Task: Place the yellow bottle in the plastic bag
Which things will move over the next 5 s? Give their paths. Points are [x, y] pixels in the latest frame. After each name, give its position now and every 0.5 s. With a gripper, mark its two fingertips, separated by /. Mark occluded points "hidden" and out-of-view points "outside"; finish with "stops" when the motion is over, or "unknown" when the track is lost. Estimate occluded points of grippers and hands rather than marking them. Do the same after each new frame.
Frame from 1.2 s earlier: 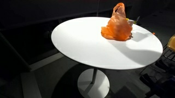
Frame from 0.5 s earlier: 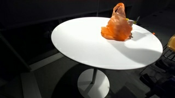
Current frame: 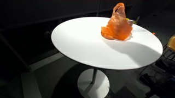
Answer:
black robot gripper: outside outside outside outside [128, 16]/[137, 16] [124, 19]/[132, 20] [123, 19]/[130, 20] [123, 18]/[129, 20] [124, 18]/[130, 20] [125, 18]/[129, 19] [126, 17]/[129, 18]

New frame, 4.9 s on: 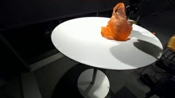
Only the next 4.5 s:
bottle with yellow cap: [126, 26] [125, 18] [123, 10] [122, 11] [121, 17] [120, 22] hidden hidden hidden hidden
black robot gripper: [126, 18]/[129, 19] [125, 10]/[129, 11] [124, 2]/[128, 3] [123, 3]/[127, 4] [122, 9]/[126, 10] [120, 16]/[124, 17] [118, 20]/[122, 21] [116, 18]/[125, 20] [124, 12]/[134, 12] [131, 8]/[141, 6]

